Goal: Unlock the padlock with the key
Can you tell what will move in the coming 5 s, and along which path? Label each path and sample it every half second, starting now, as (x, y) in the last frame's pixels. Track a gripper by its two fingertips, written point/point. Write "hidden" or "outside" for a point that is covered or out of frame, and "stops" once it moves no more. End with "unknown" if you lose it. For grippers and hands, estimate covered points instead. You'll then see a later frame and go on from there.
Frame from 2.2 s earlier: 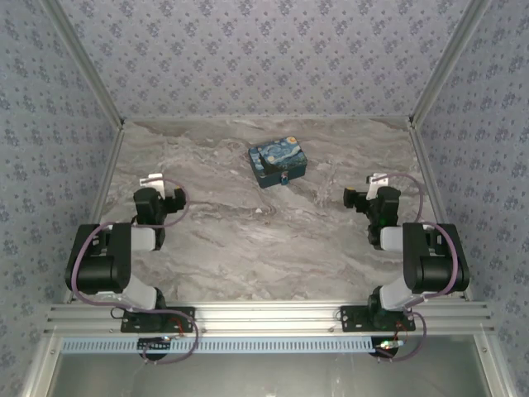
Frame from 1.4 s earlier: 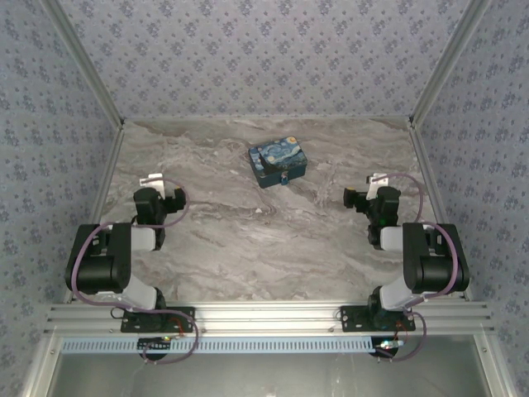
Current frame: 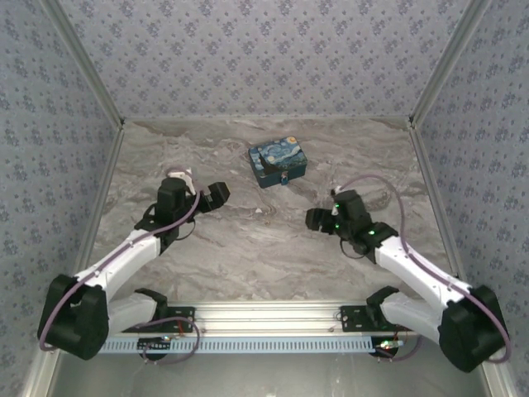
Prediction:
robot's left gripper: (204, 195)/(225, 187) (207, 204)/(227, 193) (201, 204)/(222, 193) (200, 206)/(221, 195) (200, 206)/(221, 195) (199, 207)/(221, 196) (199, 207)/(221, 196) (199, 207)/(221, 196) (199, 209)/(220, 198) (200, 206)/(221, 196) (223, 194)/(240, 190)
robot's right gripper: (311, 215)/(332, 218) (269, 217)/(282, 216) (263, 218)/(274, 217) (265, 221)/(274, 220) (268, 227)/(277, 225) (267, 227)/(276, 225) (268, 227)/(277, 226) (269, 227)/(278, 225) (273, 228)/(274, 227) (280, 231)/(280, 231) (281, 205)/(282, 205)

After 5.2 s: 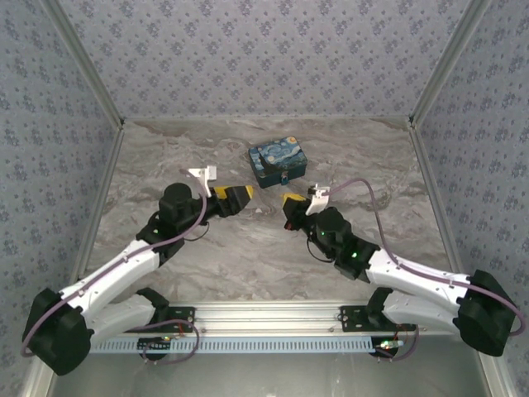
small silver key: hidden hidden (256, 198) (257, 197) (262, 193) (268, 179) (275, 174) stops
robot's left gripper: (235, 189)/(251, 188) (244, 188)/(252, 172) (259, 208)/(261, 189) (262, 199)/(262, 193) (266, 194)/(266, 194) (271, 168)/(271, 168) (279, 161)/(279, 161) stops
robot's right gripper: (286, 196)/(286, 196) (293, 193)/(293, 193) (268, 191)/(269, 191) (263, 195)/(264, 195) (267, 197)/(273, 193) (293, 190)/(305, 189) (288, 188)/(292, 186) (275, 179)/(278, 176) stops

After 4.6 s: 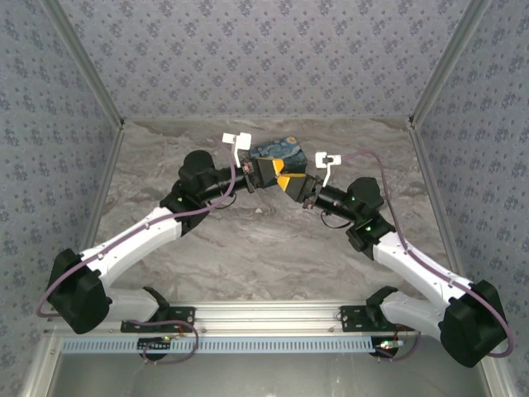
blue Starry Night tin box: (278, 162) (278, 162) (278, 162) (278, 162) (278, 162) (278, 162) (278, 163) (282, 170) (294, 183) (304, 189) (308, 185)
small silver key: (278, 175) (278, 175) (276, 175) (286, 186) hidden hidden hidden hidden hidden hidden hidden
robot's left gripper: (282, 163)/(282, 163) (283, 163)/(283, 163) (282, 165)/(282, 165) (268, 168)/(284, 169) (282, 159)/(306, 160) (302, 153)/(327, 157) (300, 161)/(324, 167) (295, 179)/(319, 187) (294, 200)/(317, 211) (307, 203)/(329, 213) (310, 196)/(333, 207)
robot's right gripper: (279, 179)/(280, 178) (279, 179)/(280, 178) (277, 178)/(277, 177) (290, 192)/(291, 192) (336, 227)/(336, 228) (346, 237)/(347, 238) stops

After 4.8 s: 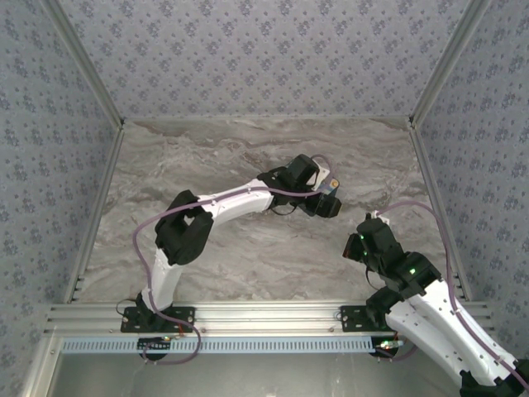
robot's left gripper: (314, 198)/(337, 209) (280, 177)/(302, 187) (258, 196)/(279, 201) (274, 195)/(290, 198) (283, 197)/(297, 201) (285, 198)/(298, 203) (287, 198)/(299, 203) (291, 201)/(300, 205) stops
robot's right gripper: (351, 241)/(352, 241) (331, 230)/(332, 230) (321, 203)/(321, 203) (314, 193)/(314, 193) (310, 188)/(310, 188) stops

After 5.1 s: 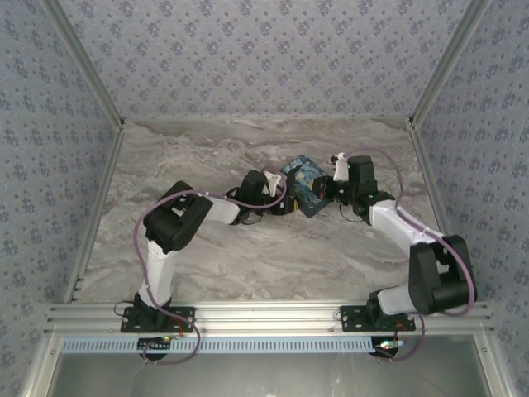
robot's left gripper: (292, 205)/(296, 205) (294, 209)/(298, 209) (298, 212)/(302, 210) stops
robot's right gripper: (311, 185)/(311, 185) (310, 230)/(310, 230) (312, 228)/(312, 228) (311, 225)/(311, 225) (310, 222)/(311, 222) (310, 221)/(311, 220) (310, 220)/(310, 220) (310, 219)/(310, 219) stops

